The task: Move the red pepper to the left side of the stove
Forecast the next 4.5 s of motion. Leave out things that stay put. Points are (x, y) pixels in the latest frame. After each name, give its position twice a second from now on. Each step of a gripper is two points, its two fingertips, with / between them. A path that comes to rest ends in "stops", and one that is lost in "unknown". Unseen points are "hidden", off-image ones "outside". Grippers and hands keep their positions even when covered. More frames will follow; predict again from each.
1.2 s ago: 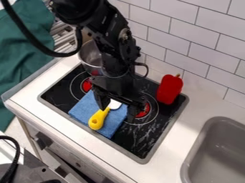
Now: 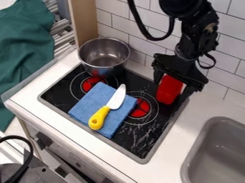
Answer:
red pepper: (170, 89) (170, 89) (174, 89) (177, 87) (174, 84) (126, 71) (86, 70) (78, 76) (69, 80) (73, 84)
black robot gripper: (157, 84)/(183, 99) (155, 85)/(183, 98) (159, 89)/(186, 101) (161, 90)/(186, 101) (159, 87)/(179, 100) (111, 75)/(130, 86) (70, 76)/(90, 86) (61, 81)/(80, 91) (53, 86)/(72, 96) (55, 91)/(74, 102)

